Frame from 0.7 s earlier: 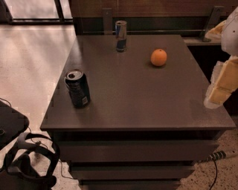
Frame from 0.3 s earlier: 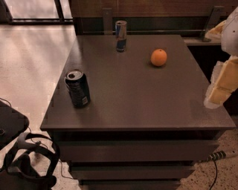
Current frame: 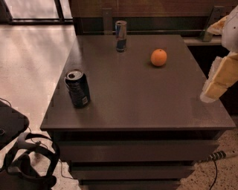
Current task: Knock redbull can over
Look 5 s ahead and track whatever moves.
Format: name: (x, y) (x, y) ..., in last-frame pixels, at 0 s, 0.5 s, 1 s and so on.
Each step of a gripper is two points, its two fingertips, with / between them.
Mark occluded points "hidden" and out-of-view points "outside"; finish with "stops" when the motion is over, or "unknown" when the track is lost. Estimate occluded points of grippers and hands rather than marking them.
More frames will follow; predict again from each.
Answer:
robot gripper: (205, 99)/(208, 30) (189, 86)/(207, 27) (170, 63)/(200, 17) (167, 61)/(196, 17) (156, 55)/(184, 13) (143, 48)/(168, 10) (131, 43)/(155, 11) (124, 41)/(148, 16) (118, 40)/(142, 18) (114, 40)/(138, 19) (111, 41)/(135, 22)

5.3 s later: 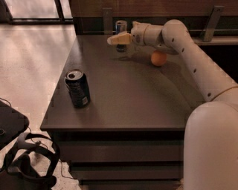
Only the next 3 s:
blue and silver Red Bull can: (121, 36) (121, 36) (119, 37) (117, 37) (116, 36) (116, 32) (116, 24)
robot gripper: (109, 41)/(133, 23) (109, 40)/(127, 26) (112, 36)/(119, 29) (110, 36)/(117, 29) (109, 35)/(116, 28) (109, 31)/(116, 24) (109, 23)/(116, 15)

